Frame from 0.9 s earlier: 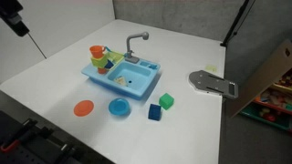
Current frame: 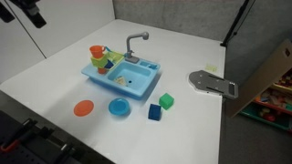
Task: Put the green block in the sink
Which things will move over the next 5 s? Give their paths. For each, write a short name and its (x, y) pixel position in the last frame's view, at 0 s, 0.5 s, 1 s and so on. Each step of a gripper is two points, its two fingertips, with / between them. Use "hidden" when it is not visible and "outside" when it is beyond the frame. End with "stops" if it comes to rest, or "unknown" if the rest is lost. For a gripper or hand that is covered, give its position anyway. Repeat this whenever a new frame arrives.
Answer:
gripper: (41, 28)/(12, 23) (84, 24)/(62, 19) (127, 41)/(107, 33) (158, 66)/(142, 56) (171, 84)/(156, 72) (170, 85)/(156, 73) (164, 88)/(153, 75) (171, 93)/(159, 81) (175, 100)/(163, 89) (174, 103)/(162, 92) (173, 104)/(162, 94)

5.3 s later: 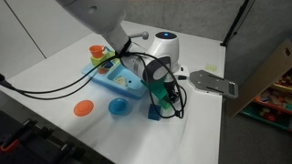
green block: (166, 101) (172, 93) (163, 78) (147, 73) (134, 73) (133, 75) (134, 75) (136, 80) stops
gripper: (172, 103)/(164, 96) (177, 96)/(170, 90) (171, 77)/(164, 72) (151, 71)/(144, 66) (138, 74)/(131, 69) (137, 76)/(131, 71) (139, 75)/(132, 70) (141, 78)/(134, 73) (146, 73)/(134, 66) (144, 61)/(129, 54) (138, 41)/(120, 34)

